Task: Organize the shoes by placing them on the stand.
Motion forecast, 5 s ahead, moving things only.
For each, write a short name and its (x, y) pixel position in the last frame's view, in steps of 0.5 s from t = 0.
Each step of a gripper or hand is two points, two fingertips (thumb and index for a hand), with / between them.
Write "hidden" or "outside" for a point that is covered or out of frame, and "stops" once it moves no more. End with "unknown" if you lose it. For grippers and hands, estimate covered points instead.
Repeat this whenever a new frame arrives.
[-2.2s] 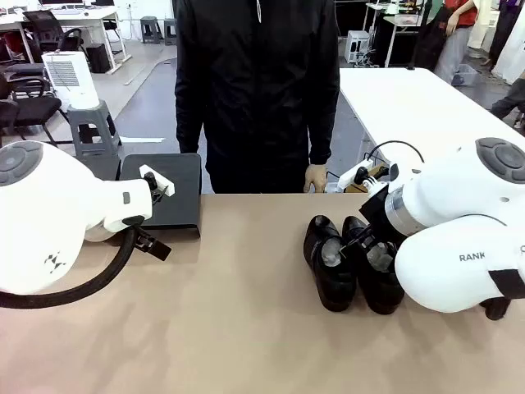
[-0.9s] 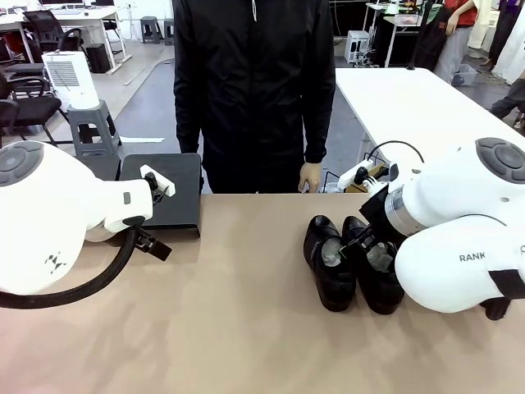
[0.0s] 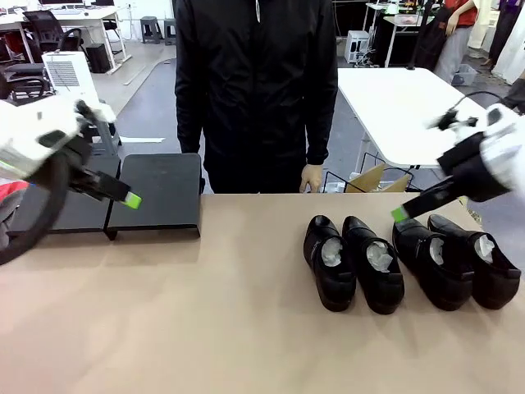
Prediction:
black leather shoe: (432, 262) (432, 262) (432, 262) (432, 262) (432, 262) (404, 227) (336, 145) (299, 112) (288, 111) (295, 106) (294, 97)
brown wooden shoe brush: (196, 185) (198, 186) (199, 186) (202, 178) (204, 168) (203, 167) hidden hidden (248, 105) (283, 89) (282, 86)
hand on the left: outside outside outside outside (203, 162)/(198, 171) (203, 161)/(197, 170) outside outside (249, 96)/(246, 113) (290, 76)/(281, 93) (288, 74)/(279, 93)
hand on the right: (302, 191)/(313, 195) (305, 191)/(316, 194) (308, 191)/(319, 194) (357, 211)/(384, 209) (404, 248)/(454, 241) (380, 221)/(423, 216) (314, 152)/(339, 157) (297, 116)/(299, 132) (310, 102)/(292, 129) (315, 95)/(300, 125) (311, 93)/(297, 118)
robot's left gripper: (138, 206)/(107, 197) (92, 192)/(71, 195) (88, 186)/(72, 194) stops
robot's right gripper: (421, 202)/(393, 215) (486, 202)/(472, 198) (509, 211)/(497, 204) (512, 215)/(499, 210) (516, 217)/(502, 212) outside outside (483, 186)/(460, 201) (449, 190)/(419, 205) (427, 207)/(391, 222) (392, 243)/(351, 258)

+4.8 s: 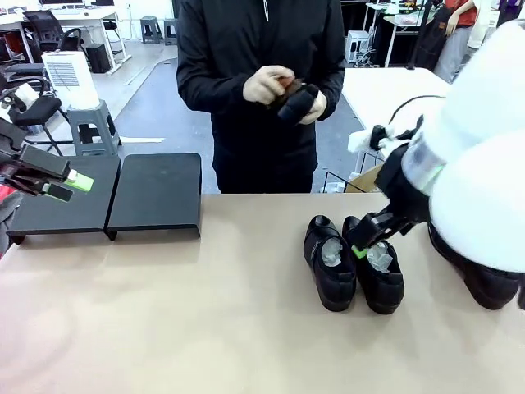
black leather shoe: (330, 263) (330, 263) (330, 263) (330, 263) (330, 263) (329, 263) (326, 262) (317, 257) (291, 242) (293, 256) (256, 276)
black leather shoe: (296, 102) (290, 90) (289, 103) (291, 114) (295, 122) (294, 124) (294, 129) (294, 134) stops
brown wooden shoe brush: (286, 89) (275, 82) (271, 80) (282, 96) (290, 106) (288, 109) (288, 111) (291, 115) (290, 122) (295, 121) (296, 117)
hand on the left: (294, 74)/(284, 93) (280, 75)/(272, 94) (285, 73)/(270, 87) (300, 93)/(284, 102) (304, 103)/(287, 112) (296, 107)/(280, 118) (298, 108)/(282, 119) (306, 111)/(289, 120) (306, 122)/(287, 128) (309, 119)/(291, 126) (310, 114)/(293, 122)
hand on the right: (317, 93)/(300, 122) (303, 94)/(291, 112) (309, 81)/(306, 108) (303, 77)/(303, 116) (305, 82)/(306, 123) (319, 89)/(311, 125) (316, 95)/(314, 126) (305, 99)/(314, 127) (303, 101)/(312, 126) (306, 101)/(313, 126) (308, 101)/(316, 125)
robot's right gripper: (400, 232)/(359, 249) (384, 246)/(352, 253) (367, 257)/(344, 257) (360, 262)/(338, 262) (359, 268)/(337, 267) (352, 274)/(332, 273) (345, 274)/(343, 274) (335, 266)/(333, 266) (316, 256)/(314, 256) (323, 266)/(321, 266) (293, 298)/(291, 298)

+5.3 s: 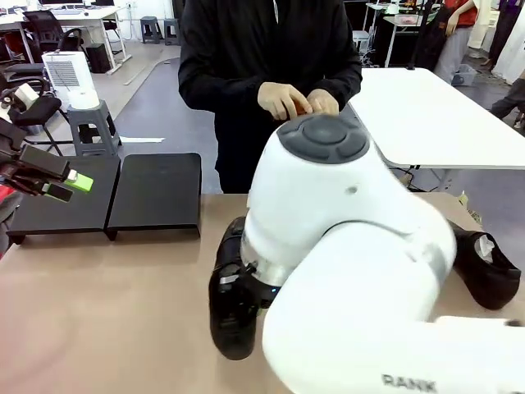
black leather shoe: (235, 287) (212, 295) (204, 310) stops
black leather shoe: (297, 133) (296, 130) (300, 107) (313, 103) (325, 99) (336, 95) (345, 95) (354, 94) (350, 99) (345, 103) (347, 109)
brown wooden shoe brush: (297, 115) (294, 114) (296, 101) (303, 93) (310, 85) (314, 79) (311, 82) (308, 85) (313, 87) (317, 88) (311, 102)
hand on the left: (311, 111)/(294, 120) (308, 110)/(292, 120) (299, 89)/(303, 105) (307, 81)/(307, 98) (316, 73)/(311, 91) (322, 69)/(313, 87) (318, 75)/(310, 93) (315, 82)/(307, 98) (324, 77)/(315, 93) (333, 71)/(322, 87) (331, 89)/(320, 103)
hand on the right: (309, 101)/(318, 124) (308, 102)/(319, 126) (316, 97)/(309, 126) (314, 96)/(310, 122) (312, 95)/(311, 118) (313, 93)/(313, 115) (326, 86)/(318, 114) (339, 79)/(324, 114) (340, 80)/(331, 123) (340, 82)/(337, 131) (331, 94)/(348, 135)
robot's left gripper: (89, 188)/(71, 196) (89, 188)/(71, 196) (89, 188)/(71, 196) (89, 188)/(71, 196) (89, 188)/(71, 196) (89, 188)/(71, 196) (89, 188)/(71, 196) (112, 213)/(80, 223) (112, 222)/(76, 231) (162, 251)/(121, 259) (243, 305)/(192, 302)
robot's right gripper: (254, 310)/(252, 310) (229, 314)/(227, 314) (227, 319)/(215, 319) (245, 309)/(209, 304) (255, 311)/(207, 304) (254, 312)/(206, 305) (302, 297)/(253, 297) (352, 294)/(303, 288) (357, 296)/(307, 288) (379, 284)/(329, 273) (387, 285)/(336, 273)

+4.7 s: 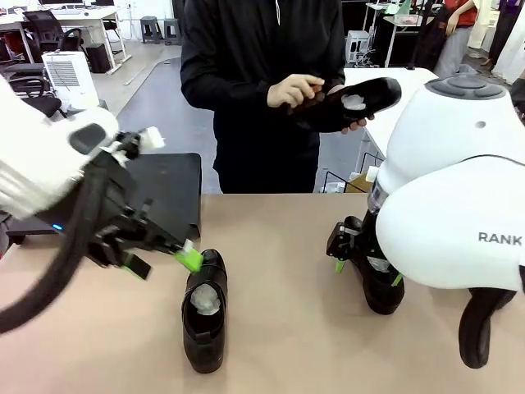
black leather shoe: (204, 310) (204, 310) (204, 310) (204, 310) (204, 310) (206, 310) (210, 308) (199, 290) (158, 225) (92, 191) (71, 173)
black leather shoe: (346, 105) (345, 108) (344, 105) (347, 103) (348, 97) (349, 90) (353, 84) (363, 87) (367, 92) (361, 100) (351, 102)
brown wooden shoe brush: (308, 95) (317, 98) (321, 93) (315, 94) (327, 82) (327, 79) (324, 82) (314, 87) (315, 86) (319, 86) (329, 88)
hand on the left: (323, 81)/(313, 96) (338, 84)/(327, 98) (342, 79)/(331, 94) (331, 82)/(321, 98) (336, 69)/(328, 88) (334, 66)/(326, 84) (330, 71)/(325, 88) (316, 75)/(319, 87) (325, 76)/(317, 93) (333, 73)/(322, 89) (349, 76)/(340, 88)
hand on the right: (331, 91)/(344, 132) (335, 90)/(346, 133) (339, 87)/(343, 131) (337, 89)/(341, 129) (338, 85)/(326, 120) (336, 84)/(324, 105) (339, 78)/(329, 96) (347, 75)/(335, 104) (347, 81)/(339, 111) (338, 85)/(348, 126) outside
robot's left gripper: (200, 268)/(155, 275) (254, 313)/(203, 308) (258, 315)/(208, 312) (261, 313)/(213, 317) (260, 313)/(215, 317) (249, 317)/(225, 319) (234, 320)/(232, 320) (222, 307)/(220, 307) (158, 223)/(156, 223) (116, 207)/(114, 208) (79, 189)/(78, 189)
robot's right gripper: (390, 281)/(340, 268) (386, 286)/(335, 274) (386, 286)/(335, 274) (386, 286)/(335, 274) (386, 286)/(335, 274) (386, 286)/(335, 274) (386, 286)/(335, 274) (386, 286)/(335, 274) (322, 289)/(271, 285) (294, 294)/(243, 293) (299, 293)/(248, 291)

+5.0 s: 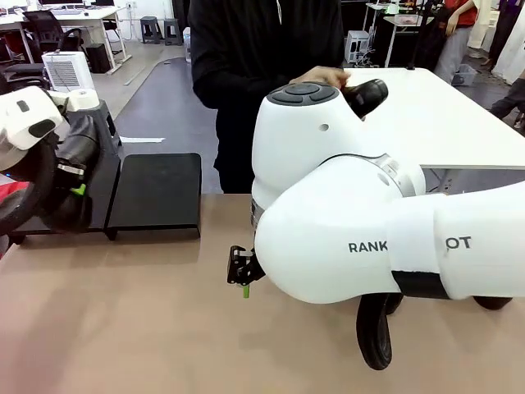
black leather shoe: (71, 173) (55, 156) (41, 167) (33, 180) (41, 183) (47, 185) stops
black leather shoe: (351, 102) (354, 103) (349, 103) (357, 102) (354, 97) (349, 95) (337, 108) (328, 115) (382, 161) hidden hidden
brown wooden shoe brush: (329, 88) (332, 89) (340, 85) hidden hidden hidden (237, 127) (238, 127) (254, 131) hidden (264, 139)
hand on the left: (349, 76)/(340, 88) (350, 77)/(342, 89) (359, 71)/(348, 89) (331, 80)/(323, 95) (320, 82)/(311, 97) (301, 87)/(294, 103) (256, 108)/(255, 124) (238, 115)/(239, 132) (256, 123)/(254, 140) (268, 128)/(263, 145) (267, 131)/(262, 149)
hand on the right: outside outside outside outside outside outside (343, 89)/(328, 119) outside (368, 145)/(392, 146) (406, 227)/(451, 217) outside
robot's left gripper: (79, 189)/(78, 189) (55, 172)/(54, 171) (43, 179)/(41, 179) (38, 189)/(36, 189) (49, 188)/(47, 187) (53, 188)/(44, 187) (57, 177)/(25, 174) (51, 164)/(12, 162) (68, 171)/(31, 169) (60, 195)/(14, 197) (60, 207)/(15, 209)
robot's right gripper: (299, 293)/(248, 291) (299, 293)/(248, 292) (299, 293)/(248, 292) (299, 293)/(248, 292) (299, 293)/(248, 292) (299, 293)/(248, 292) (299, 293)/(248, 292) (299, 293)/(248, 292) (299, 293)/(248, 292) (296, 296)/(244, 298) (308, 331)/(249, 344)

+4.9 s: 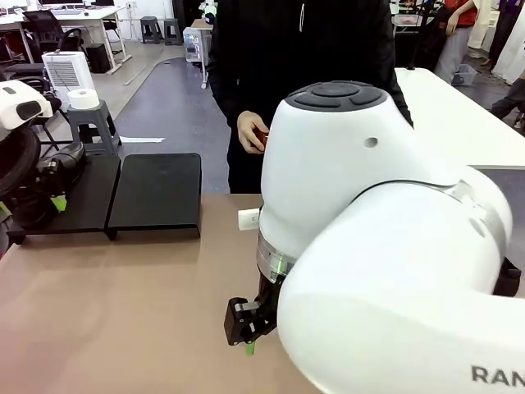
black leather shoe: (475, 261) (475, 261) (475, 261) hidden hidden (475, 261) hidden hidden hidden hidden (278, 114)
brown wooden shoe brush: (265, 139) (259, 139) (253, 139) (245, 138) (236, 137) (248, 138) (253, 139) (256, 139) (266, 136) (241, 140) (234, 120)
hand on the left: (268, 131)/(263, 149) (262, 130)/(259, 148) (256, 128)/(254, 146) (247, 127)/(246, 145) (238, 126)/(238, 144) (250, 128)/(247, 146) (255, 129)/(250, 147) (258, 129)/(253, 147) (267, 126)/(267, 144) (243, 130)/(243, 148) (237, 109)/(234, 126)
hand on the right: outside outside (331, 177)/(342, 184) (340, 172)/(353, 177) (349, 167)/(364, 170) outside outside outside outside outside (283, 98)/(270, 131)
robot's right gripper: (307, 332)/(248, 345) (301, 324)/(244, 334) (352, 291)/(300, 288) (372, 282)/(320, 277) (369, 281)/(317, 282) (374, 274)/(324, 275) (374, 275)/(324, 276) (374, 275)/(324, 276) (375, 275)/(325, 276) (408, 253)/(359, 254) (416, 246)/(370, 248)

